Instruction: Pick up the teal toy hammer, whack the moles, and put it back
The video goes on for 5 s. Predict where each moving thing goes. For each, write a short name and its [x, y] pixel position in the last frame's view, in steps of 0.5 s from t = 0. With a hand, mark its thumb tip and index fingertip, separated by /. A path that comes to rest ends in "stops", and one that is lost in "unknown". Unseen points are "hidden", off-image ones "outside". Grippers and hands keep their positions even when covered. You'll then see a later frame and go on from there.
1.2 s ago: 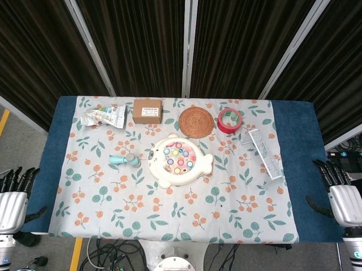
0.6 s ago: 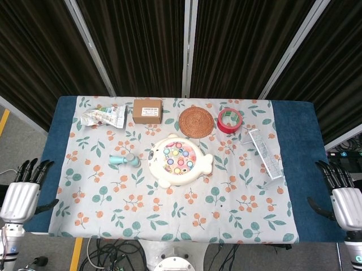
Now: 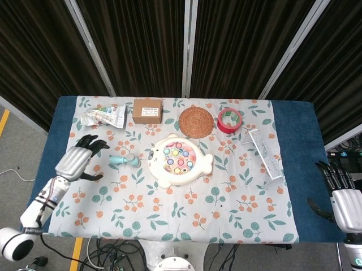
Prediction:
teal toy hammer: [126, 160] [126, 160] [126, 160] [126, 160] [126, 160] [127, 160] [128, 159] [137, 156] [151, 153] [157, 147] [158, 148]
left robot hand: [103, 176]/[109, 147] [120, 171]/[126, 150] [126, 168]/[129, 152] [128, 166]/[129, 153] [128, 164]/[129, 153] [129, 163]/[128, 154] [130, 162]/[129, 154] [138, 159]/[138, 152] [151, 155]/[152, 149] [158, 149]/[158, 144] [159, 150]/[160, 144]

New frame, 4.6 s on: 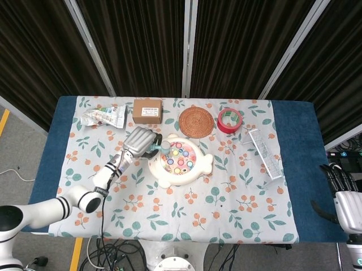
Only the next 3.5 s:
teal toy hammer: [158, 147] [159, 148] [155, 145] [137, 147] [121, 153] [119, 155] stops
left robot hand: [158, 150]/[159, 144] [159, 150]/[160, 144] [156, 148]/[156, 142] [138, 150]/[138, 144] [124, 156]/[123, 150] [122, 160]/[124, 149] [121, 159]/[127, 142] [79, 151]/[78, 126]

